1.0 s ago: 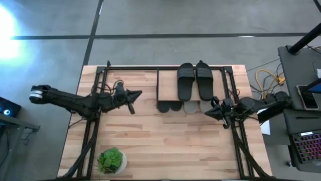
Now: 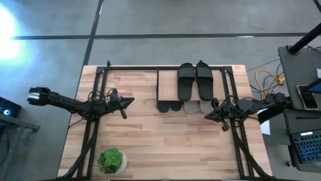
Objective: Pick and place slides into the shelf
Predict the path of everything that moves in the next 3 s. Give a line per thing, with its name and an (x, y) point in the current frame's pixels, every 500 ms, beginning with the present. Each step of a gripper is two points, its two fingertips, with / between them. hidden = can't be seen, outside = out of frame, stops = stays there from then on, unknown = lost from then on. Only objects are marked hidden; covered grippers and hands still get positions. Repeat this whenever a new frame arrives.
robot's left gripper: (135, 98)/(135, 98) (135, 98)/(135, 98) (132, 101)/(132, 101) (128, 109)/(128, 109) (125, 106)/(125, 106) (127, 103)/(127, 103) (129, 104)/(129, 104)

